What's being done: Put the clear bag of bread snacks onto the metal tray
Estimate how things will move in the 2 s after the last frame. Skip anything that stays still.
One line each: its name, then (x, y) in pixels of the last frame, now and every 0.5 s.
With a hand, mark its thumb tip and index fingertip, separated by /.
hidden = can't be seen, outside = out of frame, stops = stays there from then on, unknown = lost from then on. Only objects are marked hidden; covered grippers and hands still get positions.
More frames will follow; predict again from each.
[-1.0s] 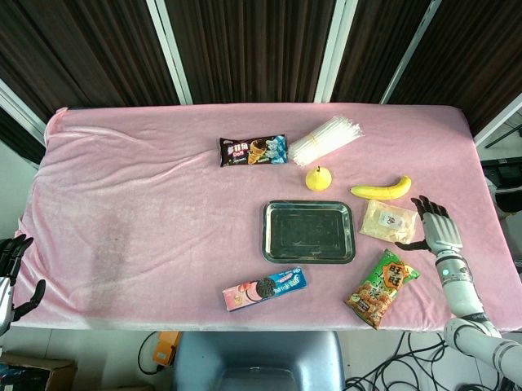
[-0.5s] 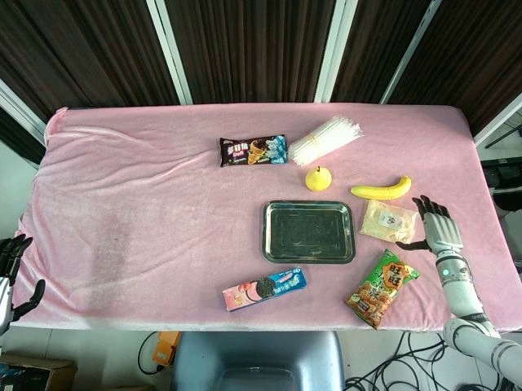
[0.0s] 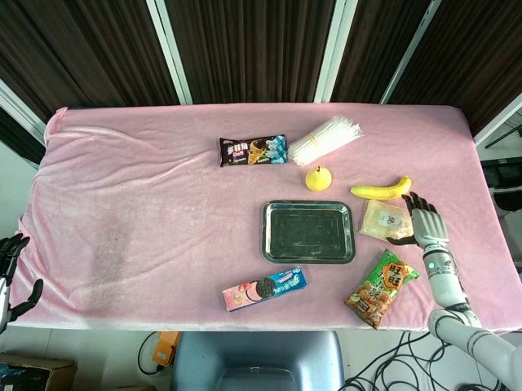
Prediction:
clear bag of bread snacks: (388, 222) (385, 219) (356, 219) (332, 239) (327, 244)
right robot hand: (387, 238)/(403, 195) (385, 218)/(388, 209) (357, 212)/(356, 202) (337, 228)/(343, 180) (391, 235)/(415, 182)

